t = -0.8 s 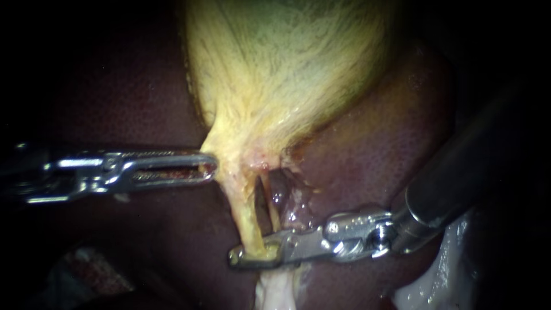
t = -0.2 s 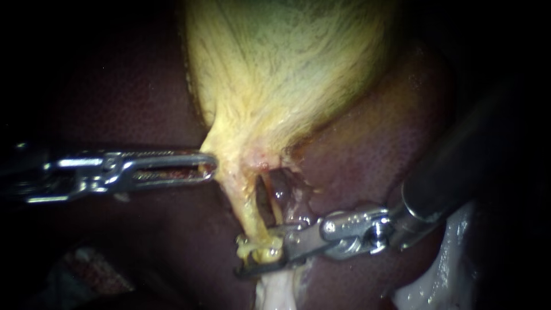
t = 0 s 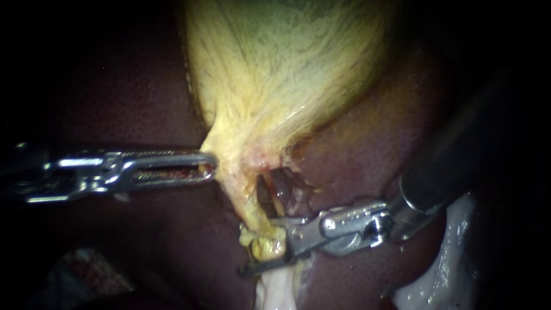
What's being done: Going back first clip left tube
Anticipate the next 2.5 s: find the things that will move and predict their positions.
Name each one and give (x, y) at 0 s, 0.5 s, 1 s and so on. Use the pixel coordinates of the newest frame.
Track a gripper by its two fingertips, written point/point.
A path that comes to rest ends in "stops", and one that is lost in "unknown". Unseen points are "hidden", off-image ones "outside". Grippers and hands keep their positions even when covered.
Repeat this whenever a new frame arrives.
left gripper: (216, 161)/(215, 170) (214, 159)/(214, 168) (214, 156)/(213, 164) (214, 152)/(213, 161) (228, 153)/(227, 162) (256, 156)/(255, 164)
right gripper: (243, 226)/(239, 272) (249, 208)/(245, 259) (284, 194)/(283, 247) (326, 171)/(328, 227) (337, 168)/(339, 226) (337, 170)/(339, 228)

